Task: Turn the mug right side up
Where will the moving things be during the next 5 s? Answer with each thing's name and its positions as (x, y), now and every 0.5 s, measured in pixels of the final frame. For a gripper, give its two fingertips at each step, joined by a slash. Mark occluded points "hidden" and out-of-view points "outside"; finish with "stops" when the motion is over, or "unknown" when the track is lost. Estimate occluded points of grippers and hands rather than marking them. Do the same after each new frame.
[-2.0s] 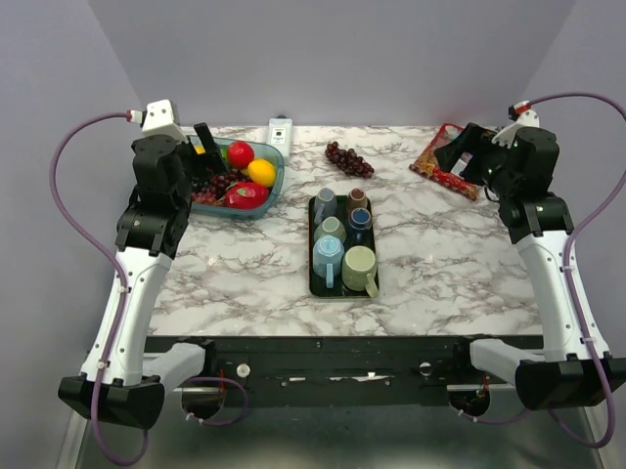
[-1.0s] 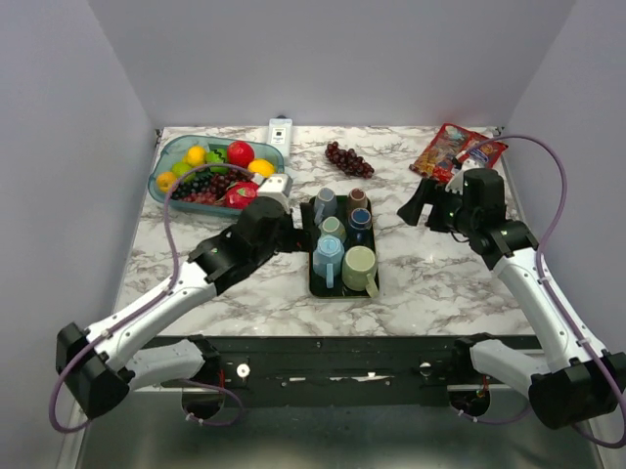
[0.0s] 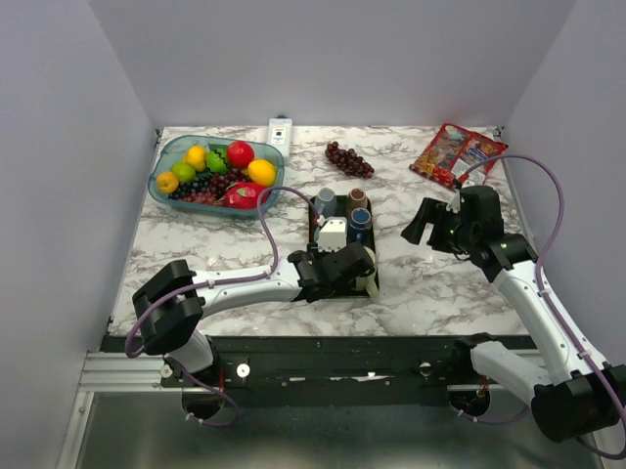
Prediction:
light blue faceted mug: hidden hidden hidden hidden (331, 187) (388, 136) (408, 131) (406, 130) (409, 132) (416, 180) (409, 198)
robot's left gripper: (325, 273)/(347, 273) (324, 270)/(337, 269) (328, 271)/(332, 271) (322, 264)/(326, 263) (330, 209)/(334, 208) (385, 161)/(388, 161) (403, 157)/(405, 157) (399, 157)/(404, 157) (342, 173)/(368, 174) (306, 201)/(340, 203) (293, 199)/(328, 203)
robot's right gripper: (404, 233)/(432, 240) (406, 235)/(434, 243) (408, 236)/(437, 244) (407, 235)/(436, 244) (393, 212)/(412, 220) (392, 179)/(392, 179) (410, 172)/(407, 168) (408, 166)/(408, 166) (414, 161)/(415, 161) (427, 201)/(428, 202) (413, 214)/(414, 214)

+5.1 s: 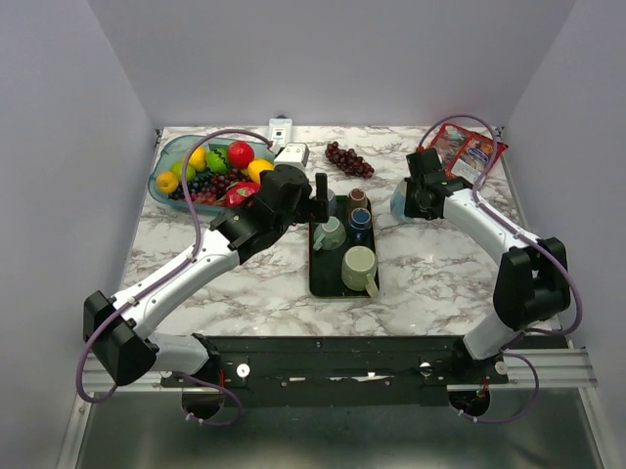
large pale green mug: (360, 269) (360, 269) (360, 269) (360, 269) (360, 269) (360, 269) (358, 267) hidden hidden hidden (352, 203)
robot's left gripper: (292, 199)/(327, 202) (295, 204)/(328, 210) (303, 215)/(335, 218) (339, 268)/(372, 269) (351, 284)/(384, 276) (350, 286)/(378, 274) (352, 282)/(365, 276) (347, 278)/(360, 272) (353, 273)/(353, 273) (351, 270)/(351, 270) (355, 228)/(355, 228)
robot's right gripper: (412, 213)/(413, 213) (412, 212)/(417, 212) (397, 206)/(427, 210) (409, 214)/(442, 224) (414, 239)/(446, 250) (419, 254)/(451, 266) (420, 260)/(450, 271) (419, 262)/(449, 273) (419, 263)/(449, 274) (417, 262)/(446, 271) (403, 251)/(425, 254)

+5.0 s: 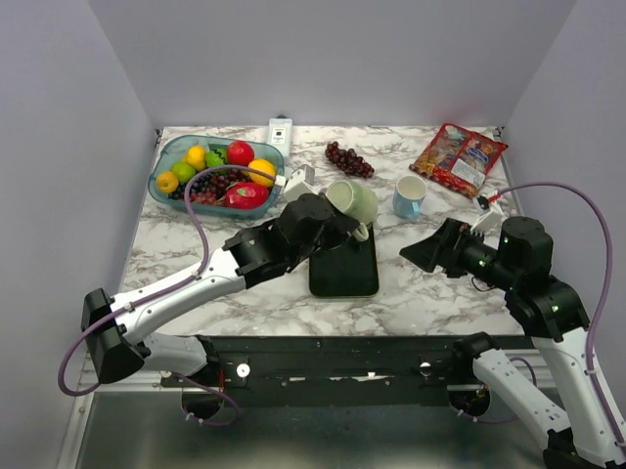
large pale green mug: (352, 203) (394, 173) (415, 157) (422, 155) (416, 161) (455, 178) (452, 196) (442, 206) stops
robot's left gripper: (356, 224)/(356, 224) (394, 199)/(394, 199) (408, 188)/(408, 188) (411, 186)/(411, 186) (388, 192)/(405, 191) (320, 220)/(350, 218) (294, 225)/(327, 222) (288, 229)/(320, 227) (286, 223)/(317, 222) (284, 224)/(314, 231) (305, 237)/(328, 249)
robot's right gripper: (402, 250)/(423, 253) (407, 224)/(414, 223) (411, 208)/(415, 204) (413, 190)/(414, 190) (414, 192)/(414, 192) (450, 204)/(451, 204) (458, 218)/(460, 219) (446, 224)/(447, 225) (438, 223)/(445, 224) (430, 216)/(457, 223) (422, 216)/(449, 226)

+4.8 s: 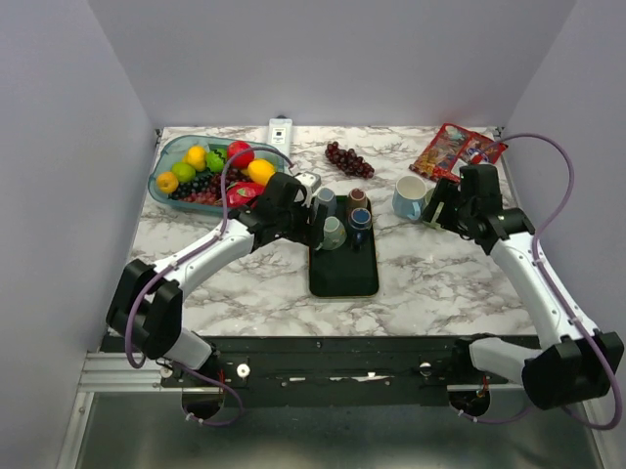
teal mug with flower print: (330, 234) (330, 234) (330, 234) (332, 233) (338, 232) (350, 221) (380, 168) (394, 151) (396, 142) (392, 136) (442, 166)
robot's left gripper: (296, 228)/(323, 238) (307, 240)/(327, 251) (312, 235)/(325, 243) (318, 237)/(326, 242) (322, 240)/(322, 240) (336, 234)/(336, 234) (372, 184)/(372, 184) (394, 179)/(394, 179) (393, 169)/(393, 169) (389, 164)/(396, 166) (353, 179)/(378, 188)
robot's right gripper: (426, 213)/(453, 223) (423, 220)/(449, 230) (423, 232)/(449, 243) (425, 237)/(450, 248) (426, 240)/(451, 251) (412, 234)/(436, 243) (400, 212)/(409, 204) (397, 186)/(402, 177) (393, 176)/(395, 174) (392, 169)/(393, 169) (426, 163)/(428, 164)

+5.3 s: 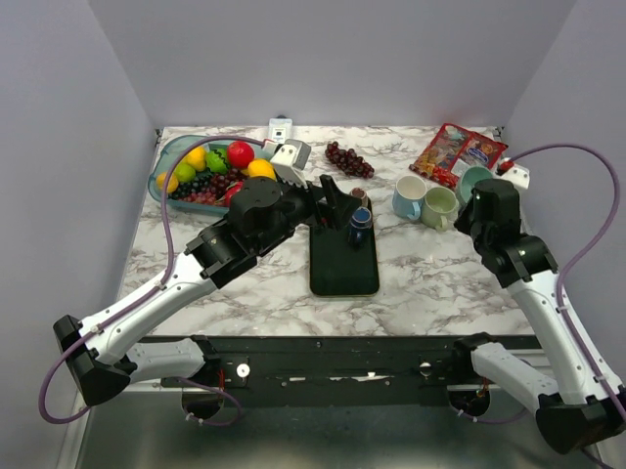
teal mug with flower print: (475, 187) hidden hidden hidden (468, 224) (468, 224) hidden hidden hidden hidden hidden
robot's left gripper: (329, 191)/(360, 200) (321, 197)/(353, 207) (313, 195)/(344, 203) (317, 200)/(346, 207) (318, 212)/(347, 219) (344, 233)/(369, 237) (351, 236)/(367, 239) (355, 235)/(365, 237) (353, 236)/(362, 237) (353, 234)/(361, 236) (353, 234)/(356, 234)
robot's right gripper: (465, 210)/(468, 211) (473, 231)/(475, 232) (463, 239)/(465, 240) (459, 236)/(468, 239) (454, 225)/(480, 235) (436, 227)/(458, 238) (434, 228)/(456, 238) stops

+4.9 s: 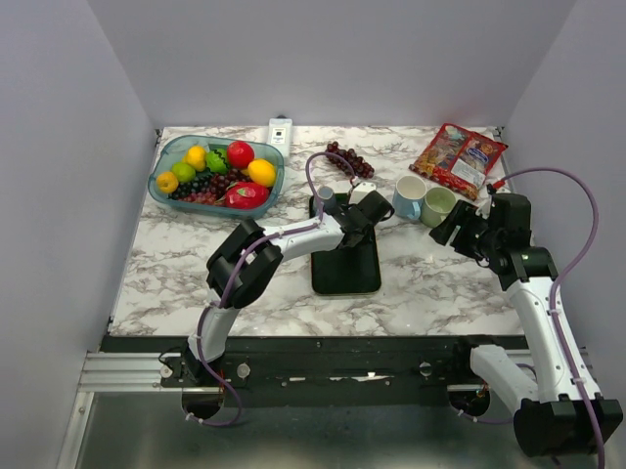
dark blue mug: hidden hidden (387, 161) (406, 144) (413, 149) (411, 145) (409, 138) (408, 136) (405, 138) (393, 156) (397, 255)
robot's left gripper: (354, 234)/(357, 234) (355, 215)/(359, 215) (389, 179)/(391, 179) (405, 164)/(405, 165) (412, 172)/(412, 173) (412, 169)/(413, 171) (412, 164)/(413, 165) (413, 158)/(413, 159) (417, 168)/(420, 172) (413, 201)/(422, 207) (393, 217)/(404, 221)
robot's right gripper: (432, 232)/(454, 242) (421, 229)/(441, 237) (410, 203)/(417, 201) (417, 189)/(416, 183) (416, 181)/(414, 177) (413, 174)/(412, 173) (412, 166)/(410, 165) (413, 160)/(411, 159) (413, 163)/(412, 163) (411, 170)/(411, 171) (405, 193)/(405, 193)

